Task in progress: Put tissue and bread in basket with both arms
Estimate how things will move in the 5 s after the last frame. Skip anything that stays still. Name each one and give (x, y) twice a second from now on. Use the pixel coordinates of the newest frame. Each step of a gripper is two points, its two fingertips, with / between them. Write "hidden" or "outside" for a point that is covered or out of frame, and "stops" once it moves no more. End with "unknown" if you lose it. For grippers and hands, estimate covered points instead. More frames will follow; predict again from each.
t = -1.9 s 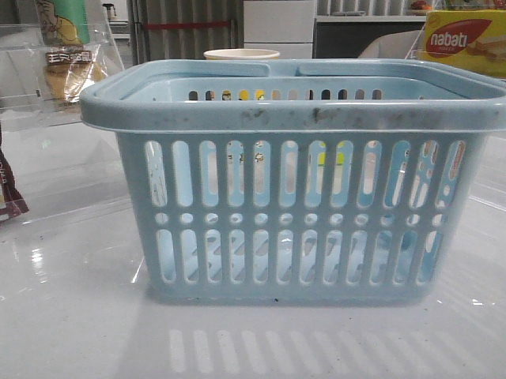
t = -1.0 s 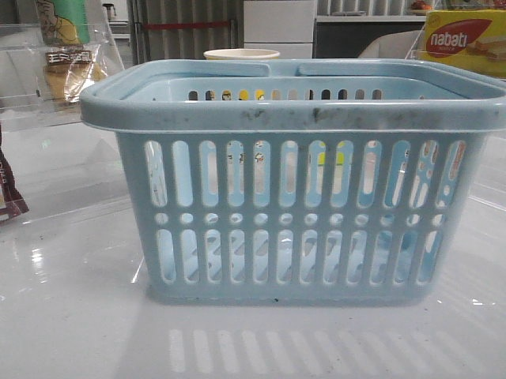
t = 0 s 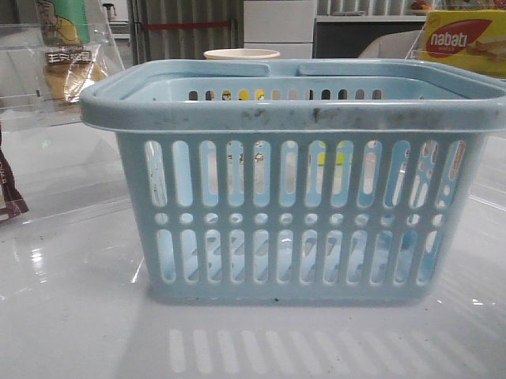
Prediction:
black tissue pack: hidden hidden hidden hidden hidden hidden hidden hidden hidden (310, 65) (330, 171)
right gripper: outside outside outside outside outside outside outside outside outside (291, 36)/(339, 39) (276, 68)/(330, 68)

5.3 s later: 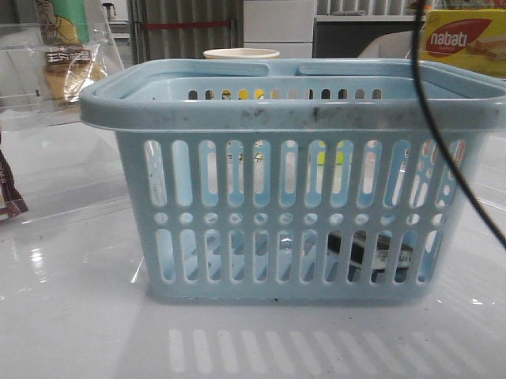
black tissue pack: (370, 253) (360, 256) stops
bread in clear wrapper: (72, 76) (72, 76) (72, 76) (72, 76) (72, 76) (73, 73) (72, 57) (120, 20) (228, 20) (259, 123) (249, 195)
left gripper: outside outside (0, 38)/(14, 31) (4, 65)/(59, 57) (18, 84)/(77, 73) (36, 86)/(75, 78) (44, 64)/(63, 59) (38, 30)/(55, 24) outside (227, 53)/(257, 46) outside

